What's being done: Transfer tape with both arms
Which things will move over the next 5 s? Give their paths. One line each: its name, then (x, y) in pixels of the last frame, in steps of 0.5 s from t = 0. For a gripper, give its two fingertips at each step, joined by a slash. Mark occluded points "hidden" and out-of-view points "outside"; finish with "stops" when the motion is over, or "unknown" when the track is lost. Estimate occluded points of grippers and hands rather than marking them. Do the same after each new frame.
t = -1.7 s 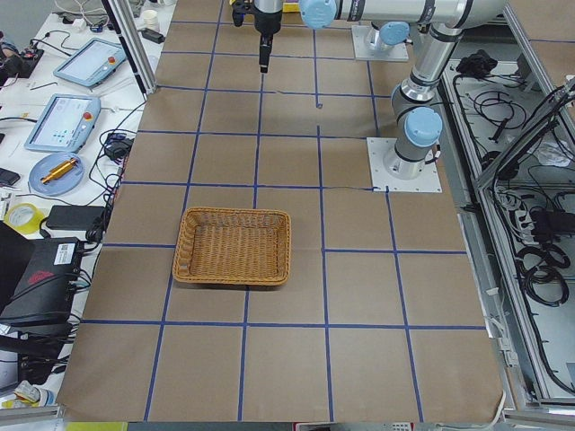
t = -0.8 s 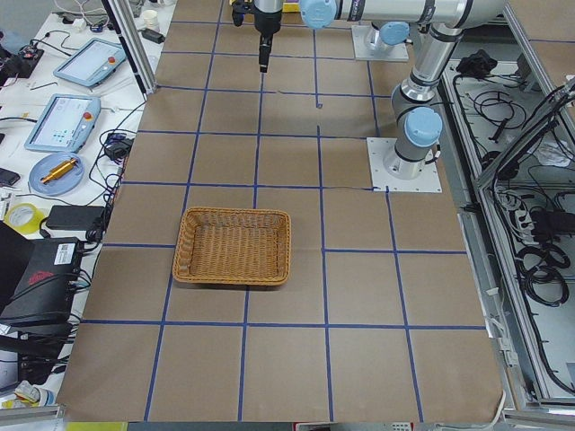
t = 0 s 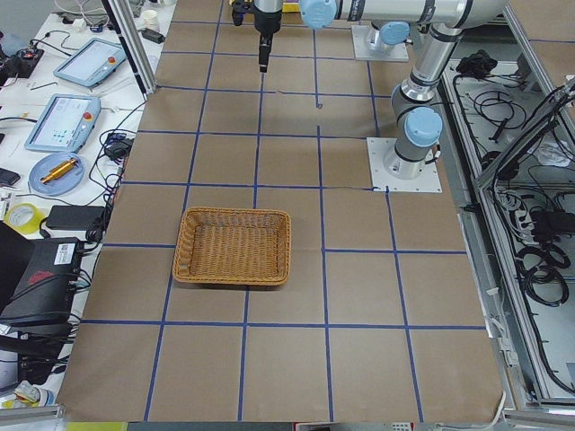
robot's right gripper: outside outside outside outside outside outside (267, 2)/outside (269, 3)/outside outside outside (256, 21)/(259, 19)

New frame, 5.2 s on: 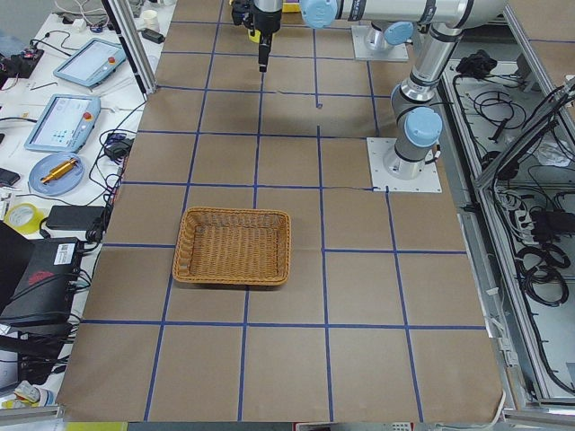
yellow tape roll: (260, 34) (258, 57) (264, 71) (270, 84) (270, 86) (270, 88) (270, 90) (270, 91) (270, 91) (269, 90) (255, 81)
robot's left gripper: (263, 73)/(266, 54) (262, 72)/(265, 54) (262, 72)/(264, 54) (262, 72)/(264, 54) (262, 73)/(265, 54) (263, 77)/(265, 59) (260, 91)/(264, 73) (264, 96)/(267, 79) (264, 101)/(266, 85) (266, 102)/(268, 92) (254, 92)/(255, 88)
robot's right gripper: (253, 35)/(256, 33) (250, 61)/(253, 59) (256, 79)/(258, 77) (263, 90)/(266, 88) (255, 81)/(264, 74) (247, 35)/(257, 25) (266, 2)/outside outside outside outside outside

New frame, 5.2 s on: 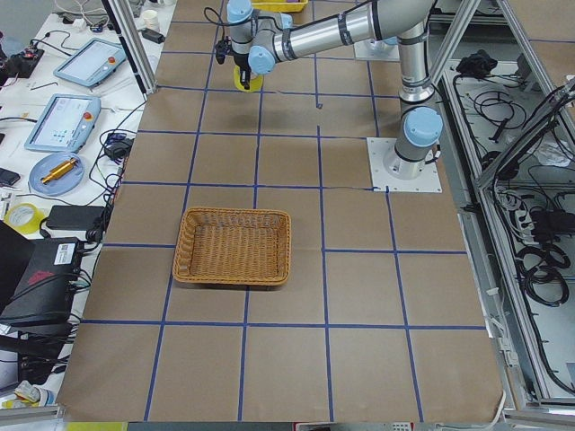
yellow tape roll: (248, 78) (242, 133) (237, 187) (237, 225) (236, 239) (232, 243) stops
robot's left gripper: (247, 90)/(247, 85) (226, 120)/(228, 115) (226, 195)/(228, 189) (229, 248)/(232, 243) (226, 255)/(229, 249) (206, 226)/(221, 203) (222, 130)/(230, 108) (259, 75)/(260, 58) (276, 72)/(275, 55) (276, 66)/(275, 48) (276, 65)/(275, 47)

